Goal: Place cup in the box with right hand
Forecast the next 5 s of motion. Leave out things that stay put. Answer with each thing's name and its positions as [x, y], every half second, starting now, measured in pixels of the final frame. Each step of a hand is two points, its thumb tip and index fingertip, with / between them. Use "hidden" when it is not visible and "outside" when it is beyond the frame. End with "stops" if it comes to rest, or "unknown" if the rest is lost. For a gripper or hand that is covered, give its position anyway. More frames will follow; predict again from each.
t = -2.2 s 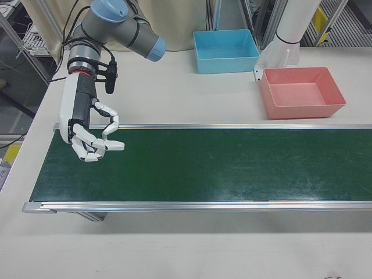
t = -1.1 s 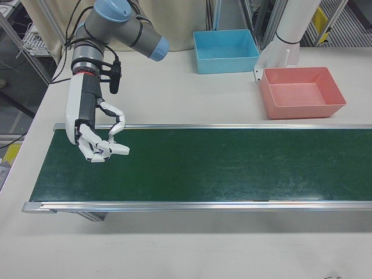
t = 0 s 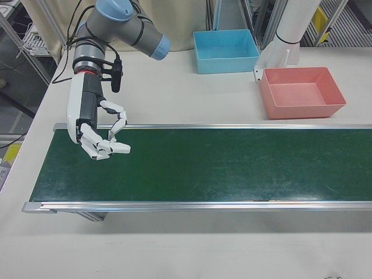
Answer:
five-fingered robot hand: [110, 138]/[130, 149] [112, 138]/[131, 149] [114, 138]/[133, 148] [115, 138]/[133, 148] [115, 138]/[133, 148] [116, 138]/[134, 147] [116, 138]/[135, 145] [125, 134]/[134, 151] [134, 129]/[132, 157] [136, 127]/[134, 154] [131, 130]/[139, 141]

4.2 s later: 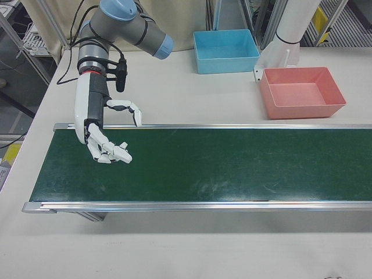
five-fingered robot hand: [139, 126]/[131, 160] [133, 129]/[137, 148] [128, 131]/[142, 135] [125, 133]/[145, 128] stops

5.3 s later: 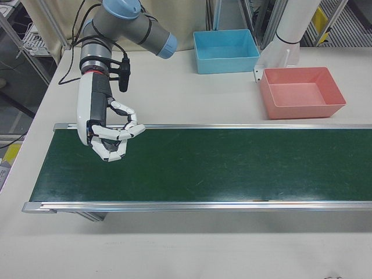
five-fingered robot hand: [124, 132]/[145, 127] [125, 132]/[146, 128] [125, 132]/[146, 128] [123, 129]/[143, 125] [120, 126]/[141, 123] [118, 122]/[138, 119] [115, 118]/[135, 115] [112, 113]/[132, 111] [111, 116]/[132, 114] [114, 127]/[135, 125] [116, 139]/[138, 136]

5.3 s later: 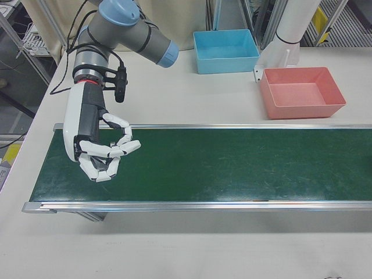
blue plastic cup: hidden hidden [371, 156] [369, 155] [366, 153] [360, 153] [355, 153] [348, 153] [341, 153] [334, 152] [327, 152]
five-fingered robot hand: [117, 146]/[140, 144] [133, 155]/[155, 152] [149, 163]/[170, 160] [162, 165]/[183, 162] [174, 166]/[194, 162] [178, 164]/[198, 159] [178, 161]/[198, 156] [175, 157]/[195, 153] stops

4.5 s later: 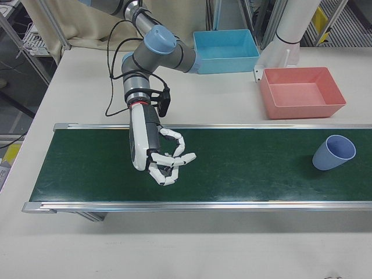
blue plastic cup: [334, 152] [327, 152] [319, 152] [312, 152] [304, 152] [296, 152] [289, 152] [281, 152] [273, 152] [265, 152] [257, 152]
five-fingered robot hand: [174, 157]/[196, 155] [173, 158]/[195, 155] [173, 158]/[195, 155] [175, 159]/[196, 157] [178, 159]/[197, 161] [190, 156]/[197, 177] [203, 145]/[204, 185] [217, 127]/[216, 187] [228, 127]/[235, 184] [238, 127]/[250, 182] [243, 124]/[254, 180]

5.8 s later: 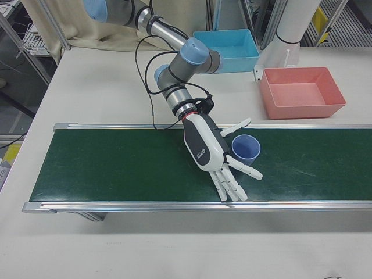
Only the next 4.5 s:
blue plastic cup: [245, 152] [247, 141] [250, 131] [260, 113] [280, 84] [297, 66] [303, 63] [296, 69] [299, 74] [302, 79]
five-fingered robot hand: [251, 119]/[262, 177] [249, 116]/[267, 161] [248, 114]/[273, 145] [255, 101]/[285, 122] [275, 73]/[305, 90] [293, 57]/[320, 69] [300, 55]/[323, 66] [294, 57]/[321, 74] [302, 51]/[332, 64] [311, 45]/[343, 54]

